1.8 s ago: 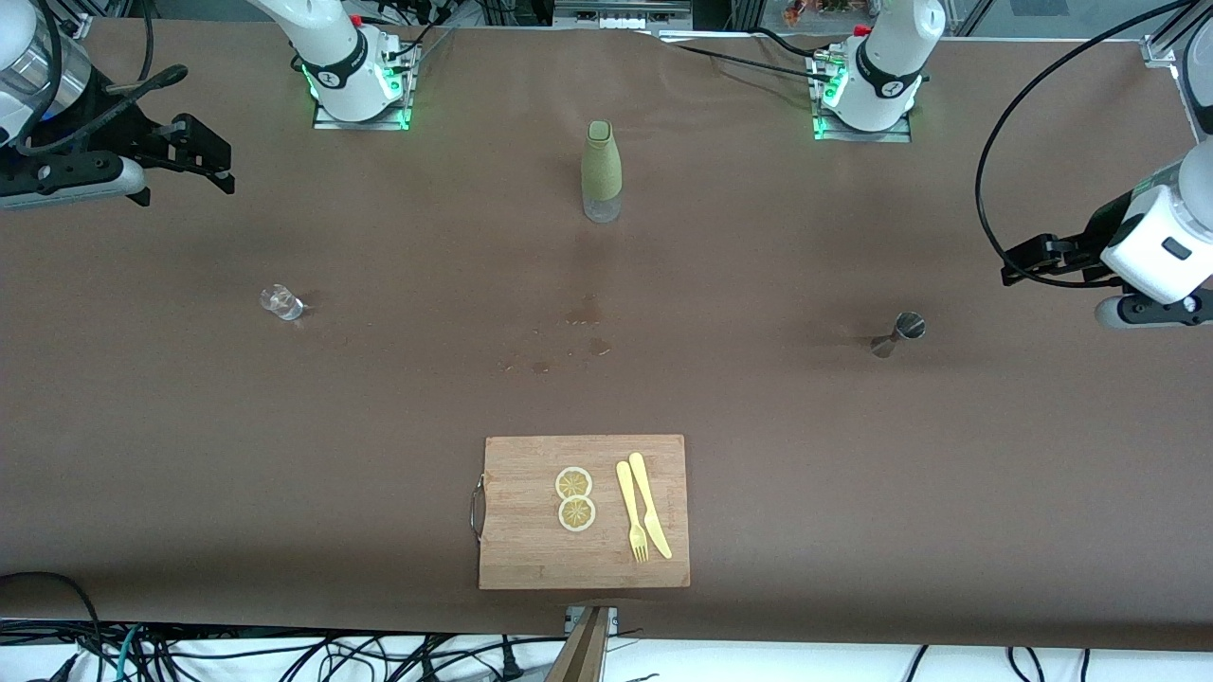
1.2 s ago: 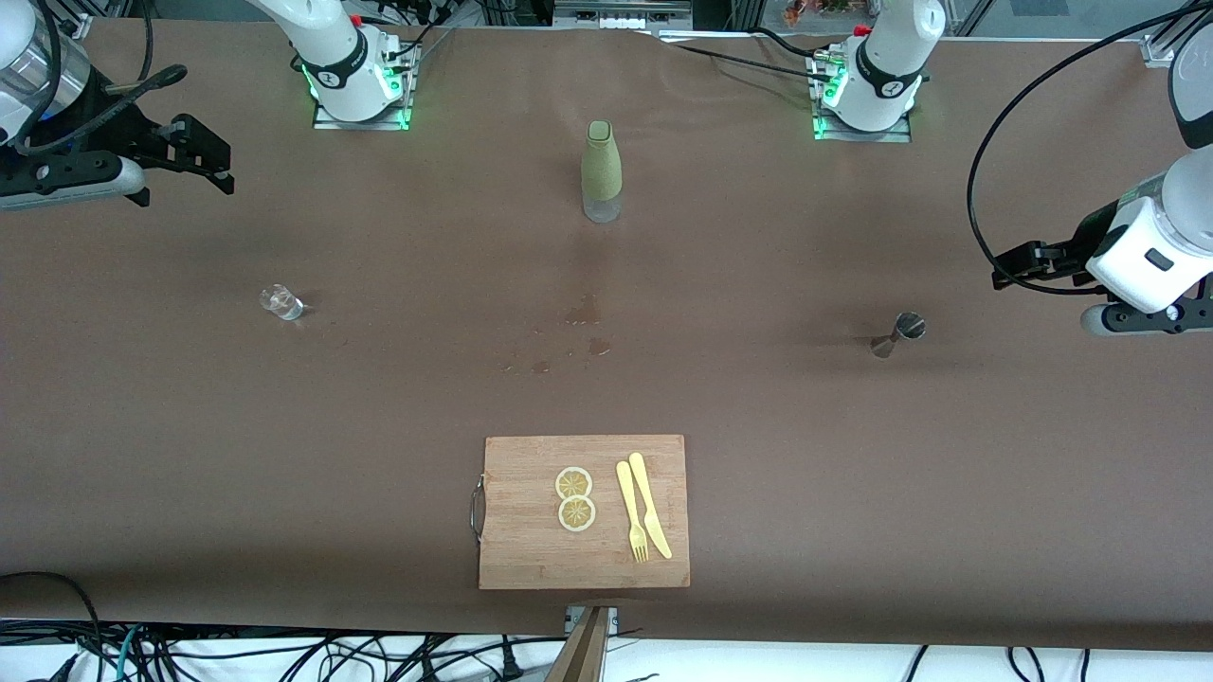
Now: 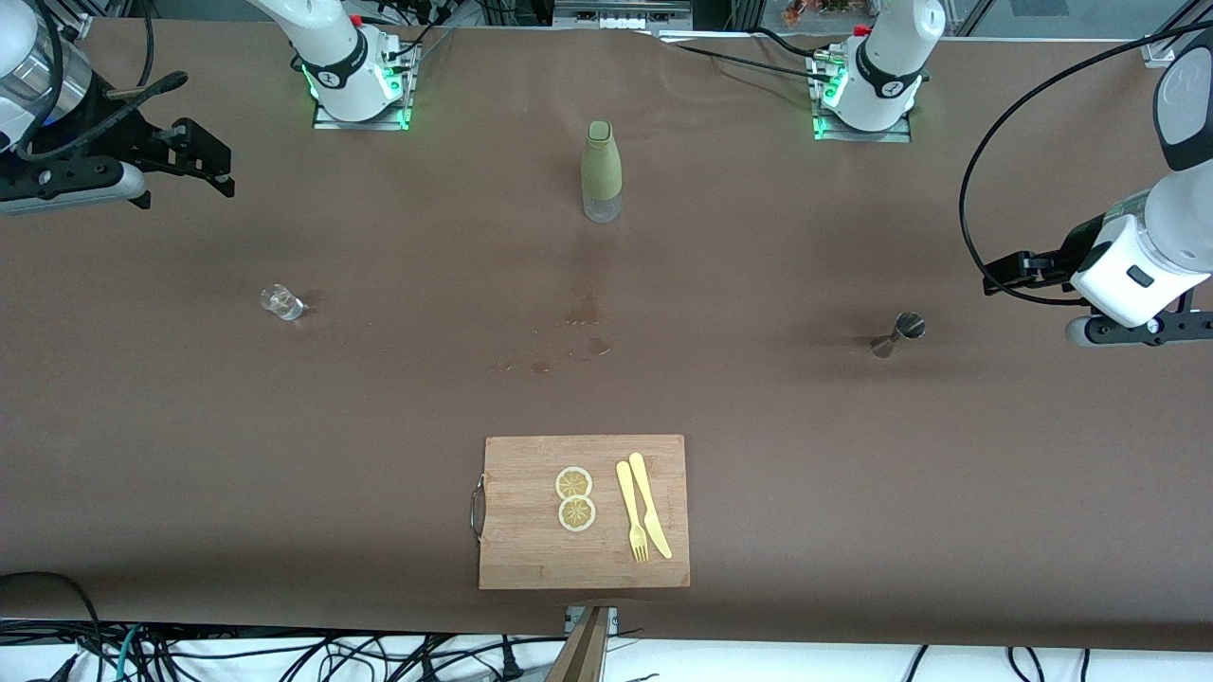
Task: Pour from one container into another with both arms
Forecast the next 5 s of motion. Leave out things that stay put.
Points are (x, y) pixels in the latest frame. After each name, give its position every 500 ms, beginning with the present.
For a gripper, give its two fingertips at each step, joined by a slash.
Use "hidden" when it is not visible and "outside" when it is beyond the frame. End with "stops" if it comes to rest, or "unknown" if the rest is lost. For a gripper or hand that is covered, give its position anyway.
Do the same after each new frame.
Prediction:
robot's left gripper: (988, 285)/(1059, 282) (980, 283)/(1052, 282) (970, 263)/(1042, 264) (963, 249)/(1029, 263) (990, 261)/(1032, 295) (984, 286)/(994, 334) (944, 301)/(937, 354) (931, 307)/(926, 359) (902, 311)/(899, 361) (899, 316)/(897, 364) (888, 330)/(888, 347)
robot's right gripper: (149, 202)/(227, 191) (146, 207)/(225, 196) (147, 212)/(227, 200) (150, 212)/(230, 200) (157, 216)/(236, 203) (163, 215)/(239, 191) (143, 249)/(191, 196) (143, 274)/(156, 213) (185, 276)/(178, 220) (224, 290)/(216, 241) (242, 322)/(238, 276)

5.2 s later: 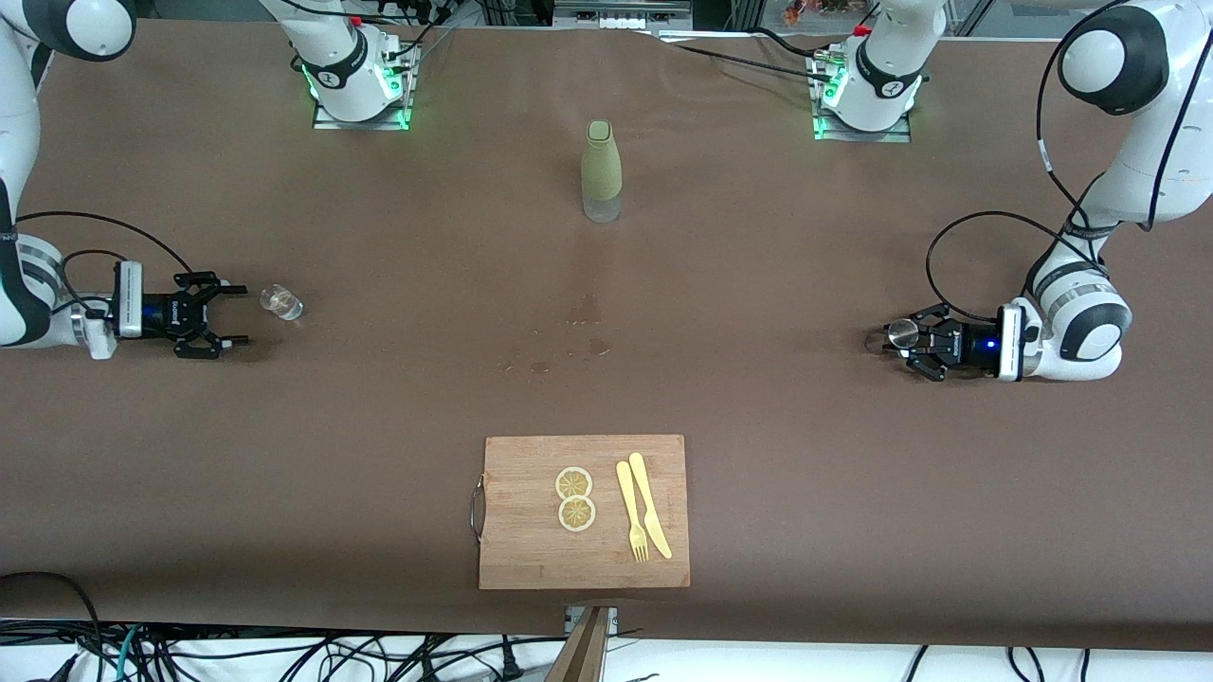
small clear glass cup: (282, 303) (282, 303) (286, 303) (291, 303) (297, 303) (295, 303) (294, 303) (294, 303) (294, 303) (302, 302) (339, 300)
metal jigger: (893, 337) (871, 339) (836, 339) (827, 341) (811, 343) (805, 342) (796, 341) (796, 341) (784, 342) (733, 338) (676, 351)
robot's left gripper: (885, 330)/(884, 346) (866, 329)/(863, 346) (828, 327)/(825, 345) (820, 330)/(816, 348) (804, 332)/(800, 349) (798, 333)/(795, 351) (789, 330)/(785, 348) (788, 330)/(785, 348) (778, 331)/(774, 349) (719, 325)/(717, 343) (666, 344)/(666, 362)
robot's right gripper: (247, 336)/(245, 291) (280, 339)/(277, 296) (299, 335)/(294, 293) (315, 325)/(307, 283) (322, 321)/(314, 280) (323, 314)/(318, 285) (323, 303)/(321, 295) (323, 302)/(322, 296) (326, 303)/(325, 296) (332, 301)/(329, 294) (376, 299)/(373, 291)

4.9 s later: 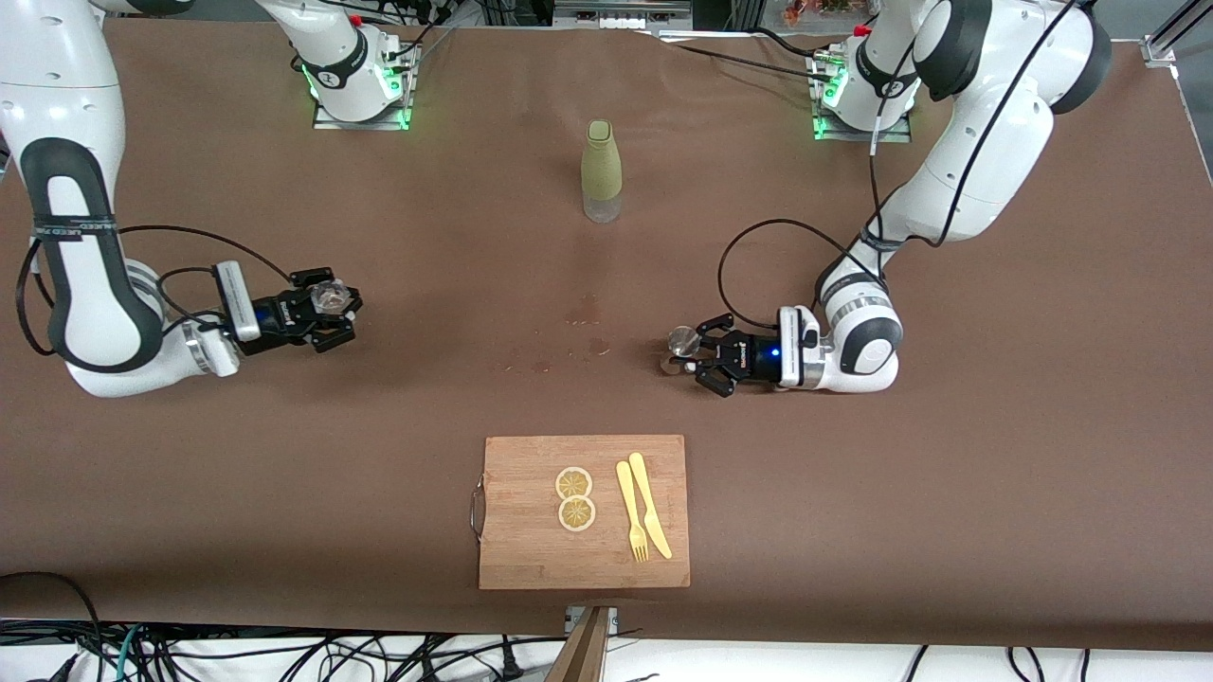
small clear glass cup: (334, 299) (376, 305) (410, 312) (444, 319) (470, 324) (490, 327) (515, 329) (543, 330) (566, 330) (579, 330) (568, 333)
metal jigger: (679, 350) (656, 356) (639, 352) (622, 348) (613, 343) stops
robot's left gripper: (671, 342)/(671, 359) (647, 350)/(648, 368) (625, 352)/(626, 369) (610, 347)/(611, 364) (604, 338)/(606, 356) (598, 333)/(600, 350) stops
robot's right gripper: (368, 298)/(365, 291) (411, 305)/(408, 298) (456, 314)/(454, 306) (477, 325)/(475, 317) (500, 329)/(498, 320) (520, 325)/(519, 317) (540, 333)/(539, 323) (571, 331)/(570, 322) (591, 332)/(591, 323) (601, 332)/(601, 324) (587, 337)/(588, 328)

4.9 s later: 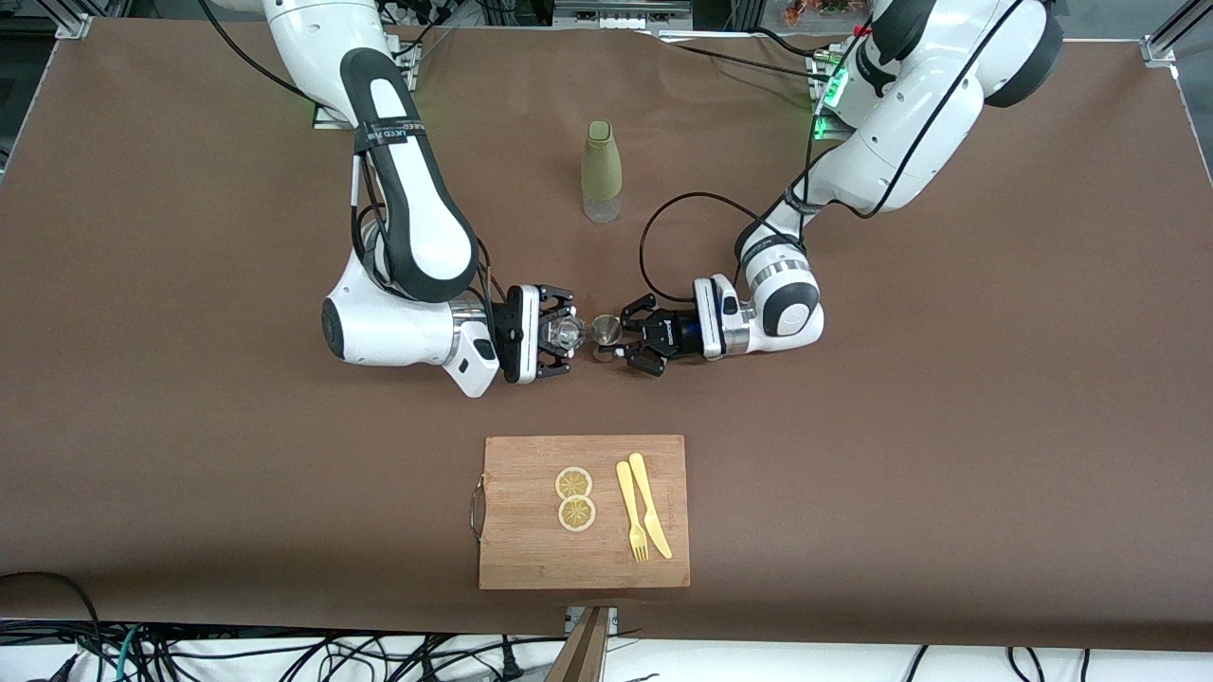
small clear glass cup: (567, 333) (576, 330) (582, 330) (577, 332) (553, 338) (529, 345) (435, 342) (344, 332) (314, 324) (309, 318) (305, 312)
metal jigger: (606, 337) (606, 337) (606, 337) (607, 338) (607, 339) (608, 341) (638, 359) (709, 380) (774, 378) (828, 364) (882, 351)
robot's left gripper: (596, 332)/(598, 349) (596, 332)/(598, 349) (596, 332)/(598, 349) (596, 332)/(598, 349) (596, 332)/(598, 350) (597, 335)/(600, 353) (620, 353)/(623, 372) (697, 379)/(698, 397) (789, 371)/(789, 389) (868, 349)/(867, 365) (893, 341)/(893, 357)
robot's right gripper: (588, 337)/(589, 328) (593, 333)/(594, 324) (600, 332)/(600, 323) (599, 333)/(600, 324) (600, 337)/(600, 328) (571, 344)/(571, 334) (474, 346)/(472, 336) (383, 332)/(381, 323) (339, 316)/(337, 309) stops

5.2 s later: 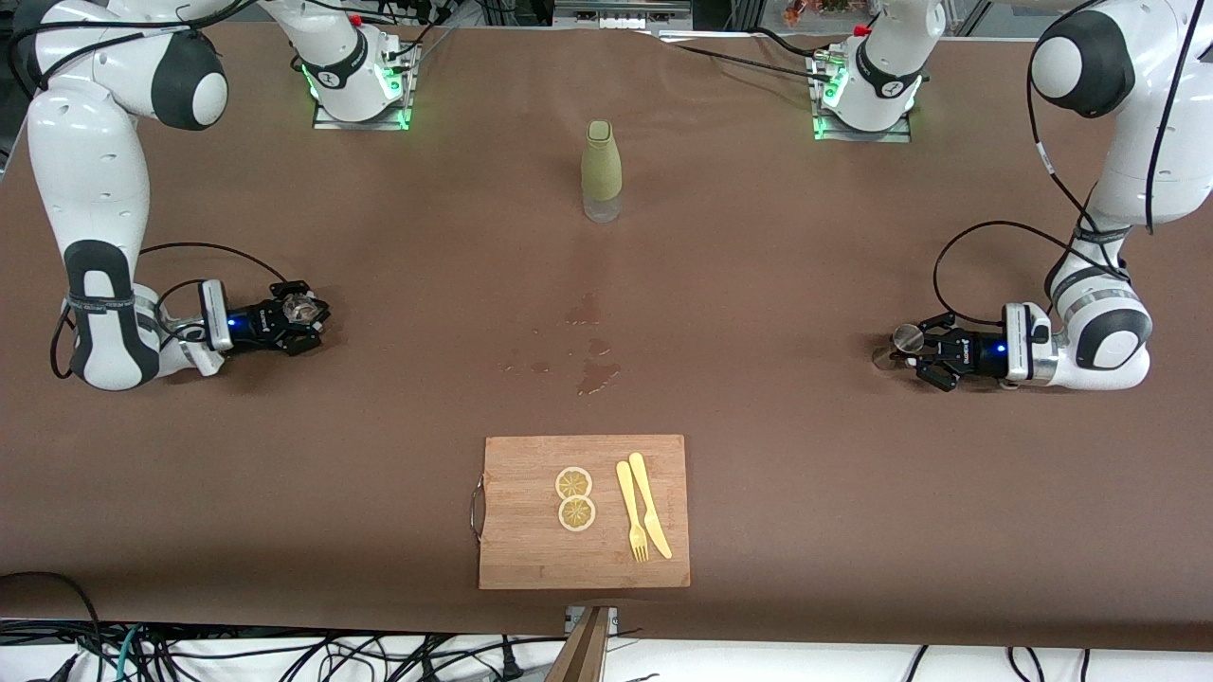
robot's left gripper: (890, 341)/(890, 356) (920, 343)/(923, 377) (954, 328)/(948, 376) (943, 334)/(934, 384) (939, 323)/(944, 375) (954, 299)/(986, 349) (982, 246)/(1044, 283) (1034, 225)/(1113, 239) (1029, 216)/(1106, 225) (1041, 219)/(1118, 226) (1055, 222)/(1132, 227)
robot's right gripper: (335, 310)/(333, 303) (332, 312)/(331, 305) (338, 313)/(336, 307) (339, 328)/(333, 296) (319, 328)/(311, 288) (279, 329)/(269, 286) (219, 340)/(211, 292) (232, 344)/(225, 292) (273, 336)/(266, 291) (219, 337)/(215, 287) (123, 291)/(135, 225)

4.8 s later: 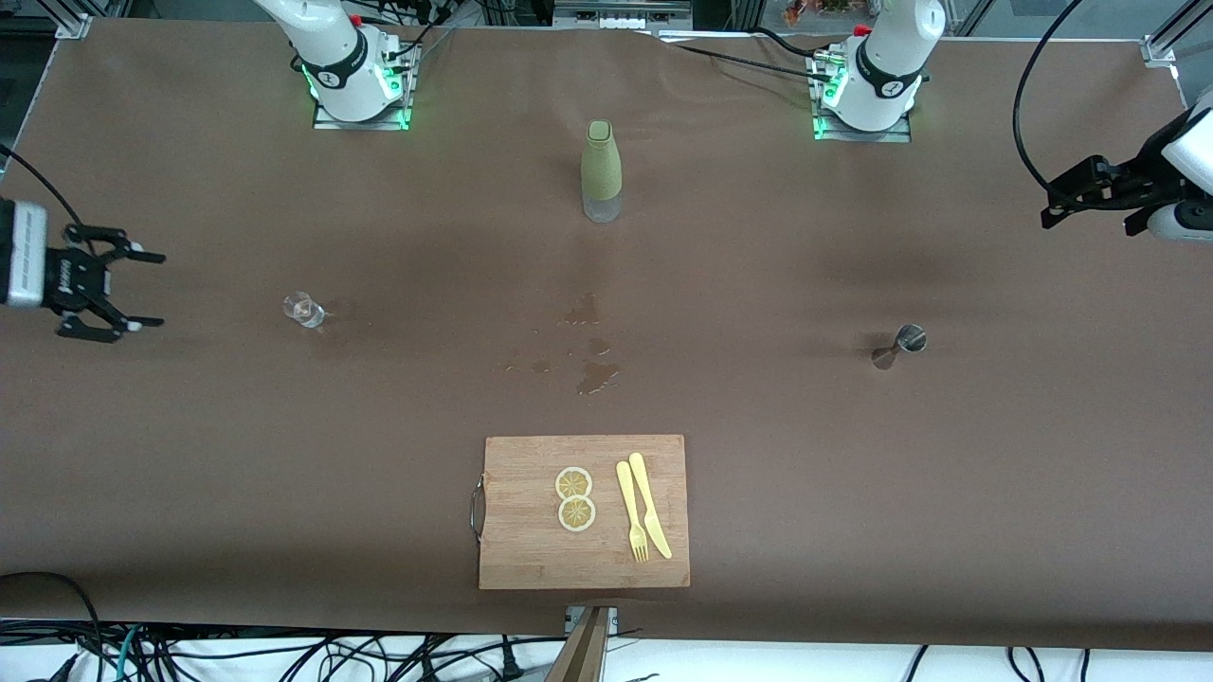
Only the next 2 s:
robot's left gripper: (1047, 221)/(1123, 227) (1057, 222)/(1134, 227) (1059, 222)/(1136, 226) (1069, 216)/(1147, 219) (1069, 216)/(1148, 219)
robot's right gripper: (159, 319)/(161, 260) (116, 251)/(147, 182) (151, 201)/(216, 149) (124, 171)/(207, 148) (115, 181)/(197, 160)

